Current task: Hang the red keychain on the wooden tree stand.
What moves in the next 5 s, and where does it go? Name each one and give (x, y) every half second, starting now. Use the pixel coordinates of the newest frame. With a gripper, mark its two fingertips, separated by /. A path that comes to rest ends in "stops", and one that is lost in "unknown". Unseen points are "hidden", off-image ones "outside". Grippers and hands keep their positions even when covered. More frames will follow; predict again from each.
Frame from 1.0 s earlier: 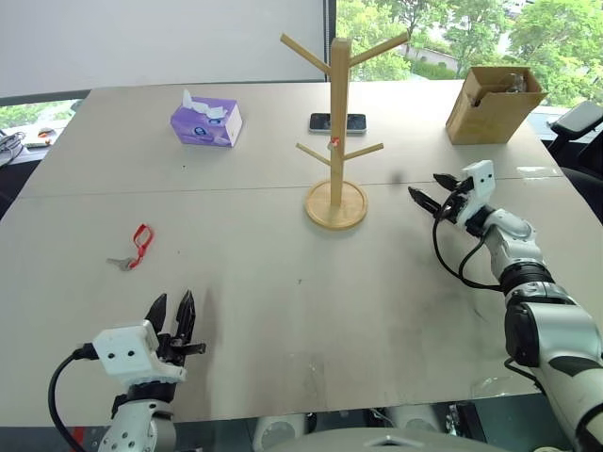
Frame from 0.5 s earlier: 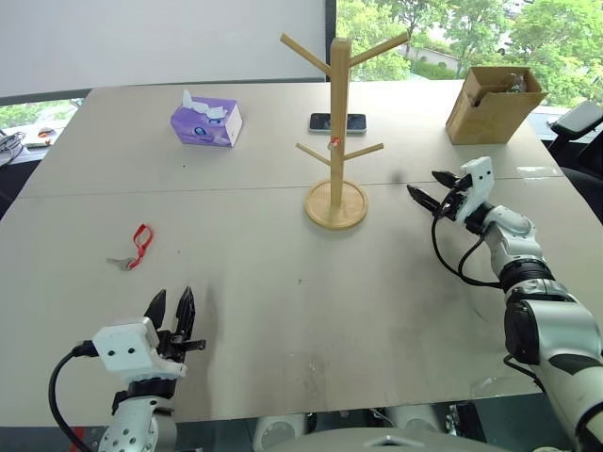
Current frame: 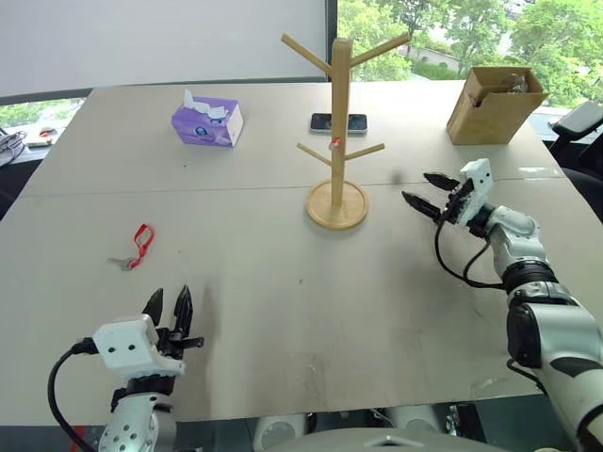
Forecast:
red keychain with key: (136, 250) (136, 250) (136, 250) (139, 247) (140, 247) (142, 247) (142, 247) (138, 247) (182, 212) (255, 184) (296, 173)
left gripper: (162, 288)/(186, 284) (133, 267)/(157, 261) (111, 248)/(132, 240) (124, 248)/(145, 240) (127, 252)/(148, 245) (129, 252)/(150, 246) (129, 252)/(149, 246) (136, 250)/(144, 248) (180, 217)/(186, 217) (245, 187)/(251, 187) (288, 173)/(292, 174)
right gripper: (401, 191)/(423, 173) (402, 270)/(403, 232) (399, 285)/(398, 242) (397, 283)/(398, 240) (396, 282)/(397, 239) (397, 282)/(398, 240) (398, 280)/(400, 239) (398, 277)/(400, 237) (400, 258)/(407, 219) (415, 237)/(423, 195) (429, 223)/(437, 175)

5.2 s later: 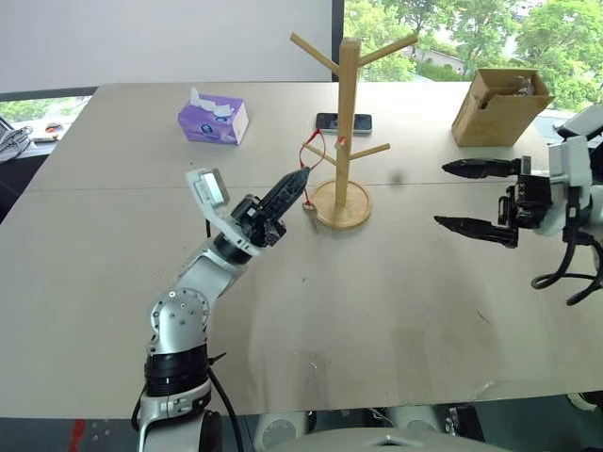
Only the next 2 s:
red keychain with key: (312, 169) (330, 173) (339, 168) (338, 161) (344, 168)
left gripper: (305, 168)/(309, 169) (325, 170)/(329, 172) (337, 162)/(339, 163) (331, 160)/(337, 160) (302, 182)/(328, 181)
right gripper: (434, 218)/(442, 168) (437, 216)/(444, 164) (440, 215)/(446, 163) (441, 210)/(450, 160) (434, 175)/(460, 142)

